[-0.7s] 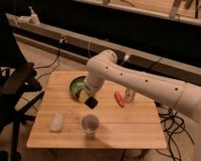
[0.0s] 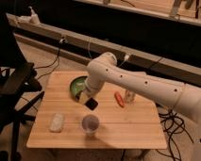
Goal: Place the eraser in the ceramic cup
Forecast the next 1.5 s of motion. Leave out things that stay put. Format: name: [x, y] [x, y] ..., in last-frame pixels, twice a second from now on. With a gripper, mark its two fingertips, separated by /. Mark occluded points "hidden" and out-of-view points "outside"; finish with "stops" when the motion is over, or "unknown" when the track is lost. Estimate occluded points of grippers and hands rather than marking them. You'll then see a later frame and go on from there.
black eraser: [87, 101] [89, 102] [88, 111] [87, 119]
robot's right gripper: [86, 102]/[92, 97] [87, 101]/[91, 97] [88, 106]/[90, 105] [82, 124]/[91, 114]

